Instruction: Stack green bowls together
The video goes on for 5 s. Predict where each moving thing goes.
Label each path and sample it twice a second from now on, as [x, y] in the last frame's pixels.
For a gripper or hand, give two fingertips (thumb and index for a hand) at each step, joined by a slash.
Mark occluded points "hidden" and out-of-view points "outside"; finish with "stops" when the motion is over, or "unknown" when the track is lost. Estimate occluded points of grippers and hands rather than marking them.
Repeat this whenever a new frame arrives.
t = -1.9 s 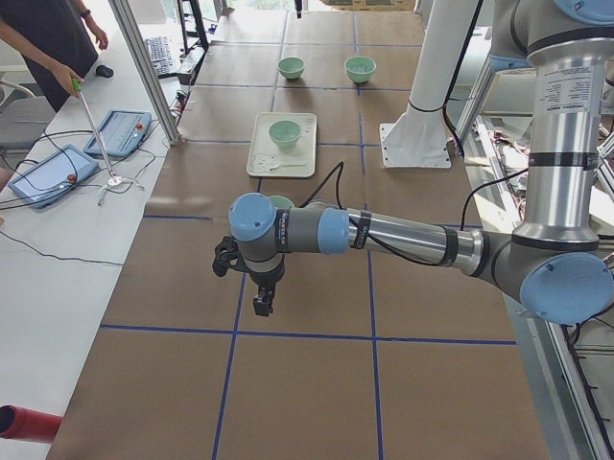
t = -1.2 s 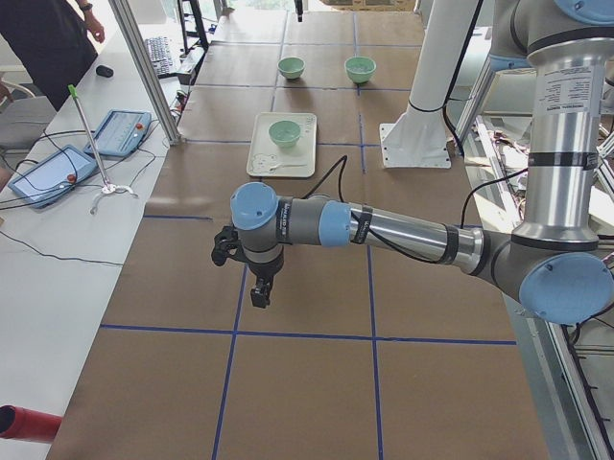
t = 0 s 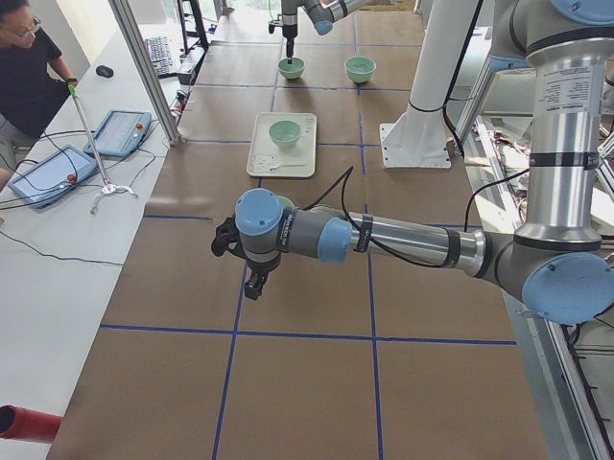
green bowl: [291, 67] [291, 68] [290, 70] [285, 79] [284, 94] [283, 111] [283, 125] [283, 128] stops
left gripper: [250, 299]/[256, 295] [250, 298]/[256, 294] [249, 296]/[255, 292] [245, 291]/[251, 287] [244, 290]/[250, 286] [244, 290]/[250, 286] [245, 289]/[251, 285] [246, 280]/[253, 277] [250, 269]/[256, 266] [258, 252]/[262, 248] [265, 240]/[268, 235]
right gripper: [289, 64]/[291, 61] [290, 64]/[292, 61] [290, 64]/[292, 62] [287, 75]/[288, 72] [286, 89]/[287, 87] [287, 105]/[288, 102] [286, 117]/[288, 114] [280, 112]/[286, 108] [276, 103]/[285, 98] [275, 80]/[283, 75] [275, 65]/[282, 60]

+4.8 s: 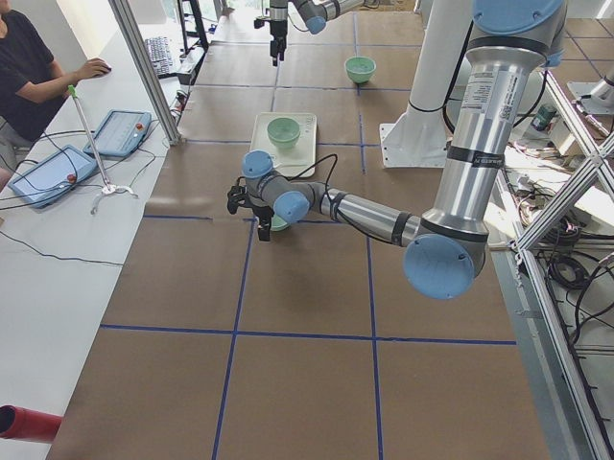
green bowl: [276, 213] [274, 215] [270, 189] [267, 160] [269, 137] [278, 120] hidden hidden hidden [283, 127] [283, 127]
left gripper: [263, 241]/[266, 236] [269, 239]/[272, 233] [267, 210]/[270, 204] [264, 177]/[267, 173] [267, 150]/[269, 146] [277, 131]/[279, 128] [271, 142]/[274, 139] [264, 154]/[268, 151] [258, 166]/[263, 162] [237, 238]/[244, 236] [240, 282]/[246, 279]
right gripper: [274, 65]/[282, 60] [275, 65]/[283, 60] [276, 63]/[283, 58] [277, 60]/[284, 55] [277, 58]/[284, 52] [277, 55]/[285, 52] [278, 53]/[284, 49] [278, 51]/[284, 46] [278, 49]/[283, 43] [281, 27]/[283, 22] [285, 21]/[287, 17]
hand on the right: outside outside outside outside outside [104, 54]/[117, 46] [122, 52]/[133, 46] [139, 50]/[150, 47] [156, 49]/[167, 47] stops

